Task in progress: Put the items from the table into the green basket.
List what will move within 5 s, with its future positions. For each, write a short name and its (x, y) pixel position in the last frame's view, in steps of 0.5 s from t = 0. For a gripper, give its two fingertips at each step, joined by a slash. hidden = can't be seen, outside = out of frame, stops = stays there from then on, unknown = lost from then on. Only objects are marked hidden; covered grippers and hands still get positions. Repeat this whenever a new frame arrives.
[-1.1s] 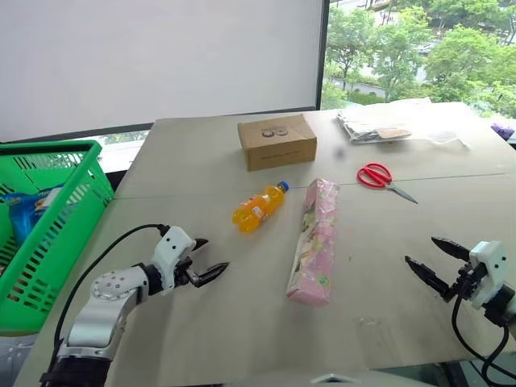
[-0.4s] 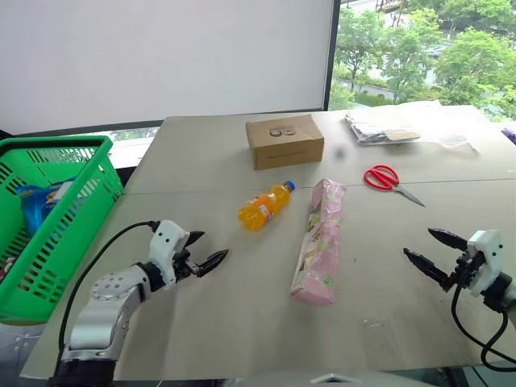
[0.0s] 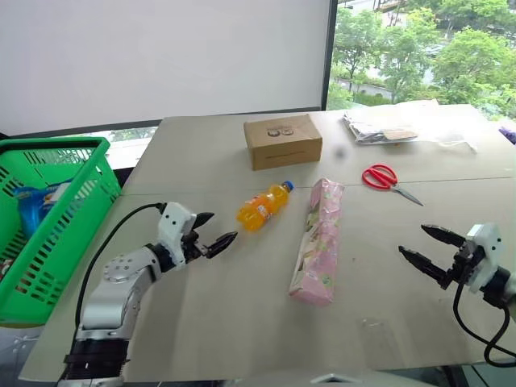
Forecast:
orange soda bottle: (263, 206) (261, 206) (260, 203) (259, 200) (258, 198) (221, 173) (97, 98) hidden (19, 174) (45, 251) (23, 269)
long pink package: (318, 240) (318, 241) (320, 241) (320, 241) (320, 241) (317, 241) (316, 241) (336, 244) (340, 245) (328, 243) (318, 239)
left gripper: (214, 214)/(238, 232) (239, 204)/(260, 221) (246, 201)/(264, 214) (245, 200)/(262, 212) (244, 199)/(261, 209) (207, 179)/(227, 185) (85, 115)/(112, 113) outside (0, 154)/(14, 154) (87, 143)/(106, 143) (214, 168)/(240, 183)
right gripper: (421, 226)/(398, 247) (387, 192)/(371, 227) (385, 198)/(369, 233) (387, 197)/(370, 231) (387, 196)/(370, 229) (376, 186)/(359, 218) (332, 148)/(317, 183) (306, 146)/(296, 184) (301, 146)/(292, 184) (327, 160)/(312, 193) (340, 187)/(323, 210)

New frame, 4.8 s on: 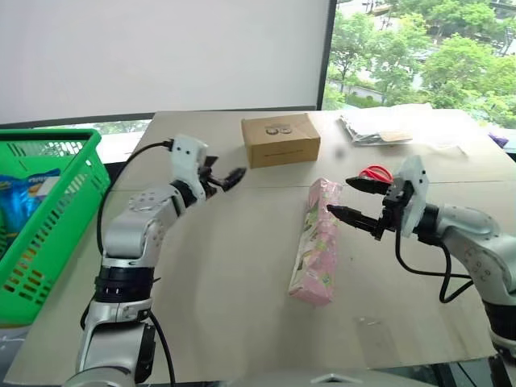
orange soda bottle: (24, 268) (20, 272) (18, 274) (19, 274) (15, 278) (14, 279) (14, 279) hidden (14, 276) stops
long pink package: (317, 240) (319, 236) (315, 226) (292, 187) (285, 167) (278, 166) (236, 150) (148, 106) (31, 82) (20, 134) (9, 186)
left gripper: (218, 157)/(246, 168) (209, 184)/(232, 204) (209, 200)/(229, 224) (238, 194)/(253, 212) (260, 181)/(269, 191) (269, 192)/(282, 202) (232, 183)/(248, 193) (129, 140)/(146, 149) (0, 115)/(18, 122) (82, 151)/(103, 161) (165, 186)/(189, 200)
right gripper: (346, 180)/(327, 206) (331, 197)/(317, 216) (318, 202)/(310, 212) (295, 164)/(287, 168) (288, 144)/(281, 145) (282, 144)/(274, 146) (281, 149)/(273, 157) (288, 158)/(284, 180) (294, 164)/(292, 196) (316, 172)/(306, 198) (338, 180)/(320, 201)

